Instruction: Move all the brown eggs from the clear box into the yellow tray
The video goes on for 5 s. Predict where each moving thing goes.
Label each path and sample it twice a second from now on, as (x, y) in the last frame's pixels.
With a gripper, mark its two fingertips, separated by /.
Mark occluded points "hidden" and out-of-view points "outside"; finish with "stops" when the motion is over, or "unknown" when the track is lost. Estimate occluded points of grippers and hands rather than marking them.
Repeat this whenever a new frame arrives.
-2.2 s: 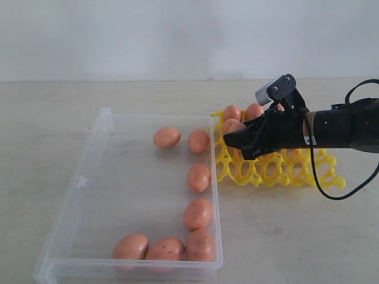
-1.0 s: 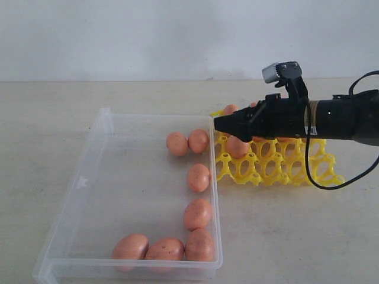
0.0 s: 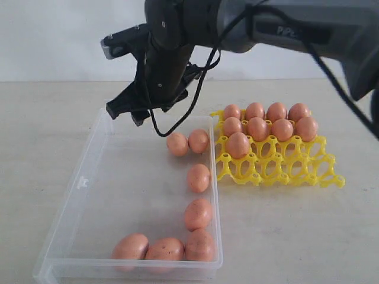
brown egg: (177, 144) (177, 145) hidden (137, 113) (192, 96) (310, 57) (273, 120) (259, 137) (261, 129) (263, 144) (264, 147)
robot's right gripper: (132, 120)/(159, 106) (160, 147)/(183, 132) (127, 122)/(148, 112) (124, 111)/(148, 109) (172, 92)/(184, 91) (308, 30)/(322, 29) (254, 119)/(273, 108) (243, 138)/(259, 128) (246, 127)/(264, 120) (244, 127)/(265, 119) (245, 120)/(267, 116)

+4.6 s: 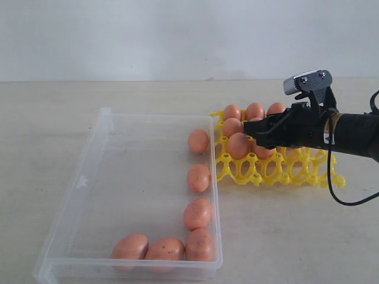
brown egg: (130, 250) (130, 250) (130, 250) (130, 250) (130, 250) (130, 250) (130, 250) (125, 245) (117, 215) hidden (235, 75)
robot's right gripper: (243, 127)/(265, 119) (244, 117)/(264, 115) (145, 72)/(148, 70) (182, 87)/(185, 84) (145, 204)/(145, 199) (141, 239)/(135, 198) (137, 244)/(124, 203) (134, 265)/(121, 226) (108, 235)/(112, 207) (91, 126)/(116, 112) (207, 67)/(237, 65)

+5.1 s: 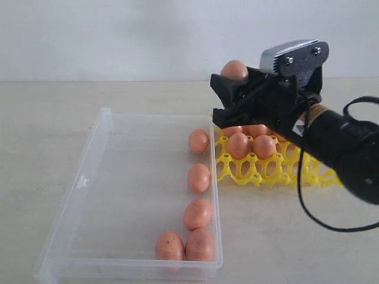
brown egg: (235, 75) (288, 130) (299, 128) (290, 137) (288, 145) stops
robot's right gripper: (210, 78)/(235, 69) (271, 133)/(282, 126) (280, 129)/(295, 124) (274, 139)/(291, 133) (273, 133)/(295, 128) (274, 82)/(294, 82) (227, 88)/(227, 88) (199, 138)/(199, 138) (147, 221)/(148, 221) (124, 214)/(153, 195) (134, 219)/(169, 205)

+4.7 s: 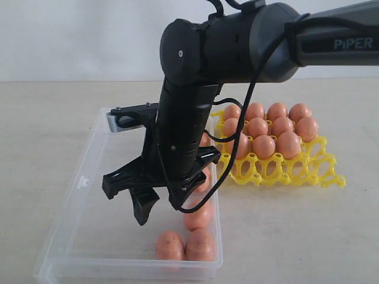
brown egg: (170, 248) (170, 248) (169, 249) (167, 249) (133, 188) (179, 135) (248, 88) (289, 68) (294, 91) (314, 128) (314, 142)
robot's right gripper: (132, 221)/(167, 206) (139, 231)/(174, 219) (141, 252)/(177, 240) (144, 257)/(174, 247) (109, 189)/(134, 180) (91, 125)/(117, 119) (153, 33)/(182, 37) (319, 11)/(337, 20) (283, 94)/(297, 93) (308, 122)/(328, 119) (303, 140)/(322, 138)

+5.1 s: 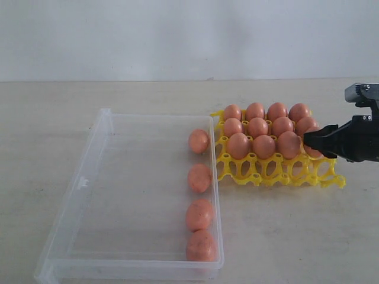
brown egg: (199, 141) (199, 141) (199, 141) (199, 141) (199, 141) (198, 143) (187, 137) (168, 89) (196, 35) (221, 108) (237, 150)
robot's right gripper: (304, 138)/(323, 136) (303, 130)/(331, 132) (214, 59)/(242, 56) (143, 126)/(170, 114) (168, 142)/(192, 128) (181, 150)/(204, 137) (182, 153)/(201, 140) (118, 105)/(140, 90) (231, 23)/(254, 14) (232, 153)/(238, 141) (228, 157)/(240, 143)

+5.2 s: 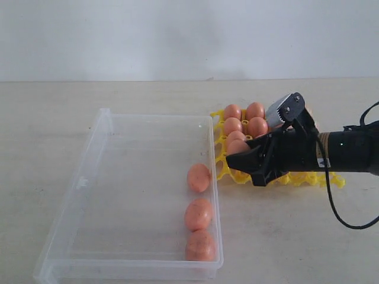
brown egg: (239, 154) (235, 154) (235, 154) (236, 156) (237, 159) (239, 162) stops
robot's right gripper: (226, 161)/(238, 148) (222, 162)/(235, 150) (222, 161)/(235, 150) (222, 163)/(235, 152) (224, 168)/(235, 151) (219, 176)/(235, 150) (219, 159)/(235, 132) (194, 103)/(195, 101) (229, 63)/(229, 63) (145, 112)/(147, 111) (140, 171)/(176, 158)

